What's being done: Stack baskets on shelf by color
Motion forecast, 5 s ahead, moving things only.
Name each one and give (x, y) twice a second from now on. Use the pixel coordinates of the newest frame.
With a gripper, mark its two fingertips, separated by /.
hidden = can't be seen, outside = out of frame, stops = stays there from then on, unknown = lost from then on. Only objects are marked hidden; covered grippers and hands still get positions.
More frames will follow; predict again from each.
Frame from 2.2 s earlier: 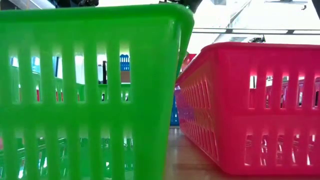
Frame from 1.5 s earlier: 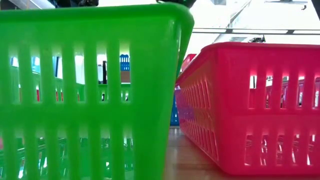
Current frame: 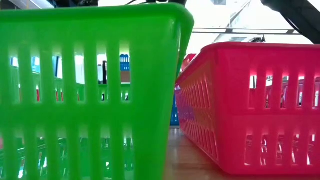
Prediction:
robot's left gripper: (105, 35)/(106, 32) (105, 35)/(106, 32) (105, 35)/(106, 32) (105, 35)/(106, 32) (105, 35)/(106, 32) (105, 35)/(106, 32) (105, 35)/(106, 32) (103, 37)/(104, 34) (95, 45)/(96, 40) (86, 41)/(84, 33) (120, 23)/(116, 15)
robot's right gripper: (162, 54)/(162, 54) (161, 59)/(161, 59) (161, 63)/(161, 63) (160, 63)/(160, 63) (159, 62)/(159, 62) (159, 57)/(160, 56) (163, 53)/(163, 53) (171, 40)/(171, 40) (182, 19)/(182, 20) (188, 8)/(188, 9) (190, 18)/(191, 19)

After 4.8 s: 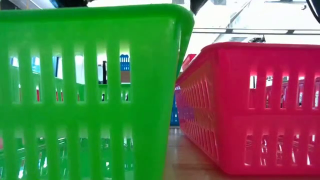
blue plastic basket: (159, 106) (159, 106) (159, 106) (159, 106) (158, 104) (158, 103) (155, 97) hidden (134, 20) hidden hidden
robot's left gripper: (102, 26)/(98, 17) (140, 28)/(137, 20) (160, 50)/(157, 44) (164, 76)/(162, 73) (161, 79)/(159, 78) (159, 101)/(157, 102) (158, 100)/(158, 100) (153, 65)/(153, 65) (133, 18)/(133, 18) (124, 6)/(124, 6) (124, 25)/(124, 25)
robot's right gripper: (191, 19)/(192, 20) (190, 16)/(191, 16) (189, 17)/(191, 17) (188, 16)/(190, 17) (193, 22)/(194, 23) (193, 21)/(195, 22) (193, 21)/(195, 22) (201, 11)/(202, 12) (214, 18)/(216, 18) (219, 28)/(221, 29) (218, 29)/(220, 30)

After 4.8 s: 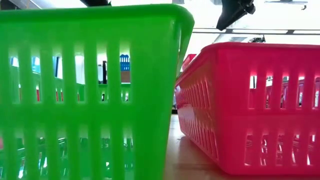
blue plastic basket: hidden hidden hidden (129, 45) (128, 50) (127, 56) (126, 60) stops
robot's left gripper: (124, 21)/(124, 21) (125, 38)/(125, 38) (126, 45)/(126, 45) (125, 36)/(125, 36) (124, 43)/(124, 43) (125, 47)/(125, 47) (126, 51)/(126, 51) (125, 51)/(124, 51) (127, 45)/(126, 45) (125, 35)/(123, 34) (117, 27)/(115, 23)

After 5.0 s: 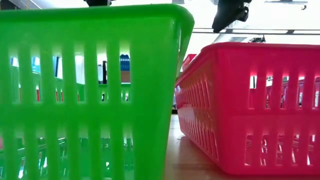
red plastic basket: (260, 107) (260, 107) (260, 107) (260, 107) (260, 107) (260, 107) (265, 107) (264, 83) (236, 39) (208, 26) (200, 24)
robot's left gripper: (117, 27)/(115, 23) (115, 24)/(112, 20) (115, 23)/(112, 19) (113, 21)/(110, 16) (113, 19)/(109, 14) (113, 19)/(109, 14) (113, 19)/(109, 14) (113, 19)/(109, 14) (113, 19)/(109, 14) (115, 18)/(111, 13) (115, 18)/(111, 13)
robot's right gripper: (215, 29)/(216, 33) (239, 24)/(243, 30) (268, 30)/(275, 37) (274, 60)/(283, 65) (274, 72)/(284, 77) (285, 83)/(297, 88) (291, 105)/(293, 106) (275, 78)/(276, 78) (237, 37)/(237, 37) (216, 25)/(216, 25) (205, 24)/(205, 24)

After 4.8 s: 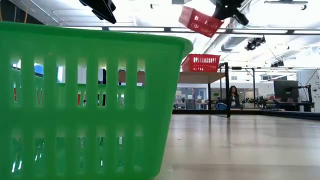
red plastic basket: (201, 22) (200, 28) (199, 34) (201, 40) (204, 46) (203, 51) (202, 57) (201, 61) stops
robot's left gripper: (115, 17)/(111, 13) (115, 17)/(112, 13) (117, 16)/(113, 12) (117, 17)/(113, 13) (117, 19)/(114, 15) (117, 19)/(114, 15) (117, 19)/(114, 15) (117, 19)/(114, 15) (115, 20)/(113, 16) (100, 34)/(97, 29) (97, 34)/(93, 27)
robot's right gripper: (208, 25)/(208, 25) (208, 24)/(208, 24) (207, 36)/(207, 36) (209, 49)/(209, 49) (210, 51)/(210, 51) (208, 57)/(208, 57) (207, 57)/(210, 58) (206, 47)/(210, 48) (210, 29)/(213, 30) (206, 19)/(208, 21) (205, 12)/(207, 15)

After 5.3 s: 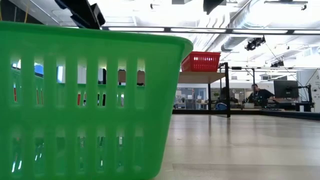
green plastic basket: (84, 102) (84, 102) (84, 102) (84, 102) (84, 102) (84, 102) (96, 93) (126, 72) (156, 51) (148, 48) (141, 45)
robot's left gripper: (100, 27)/(95, 18) (109, 33)/(102, 21) (110, 29)/(102, 15) (100, 58)/(92, 48) (99, 68)/(90, 59) (93, 94)/(83, 88) (91, 95)/(90, 95) (117, 67)/(117, 67) (135, 41)/(135, 41) (124, 30)/(124, 30) (115, 30)/(115, 30)
robot's right gripper: (205, 13)/(207, 15) (204, 14)/(207, 15) (204, 14)/(206, 15) (204, 14)/(206, 16) (204, 14)/(206, 15) (204, 14)/(206, 15) (204, 14)/(207, 16) (205, 11)/(207, 13) (202, 4)/(205, 7) (185, 14)/(188, 15) (163, 15)/(167, 18)

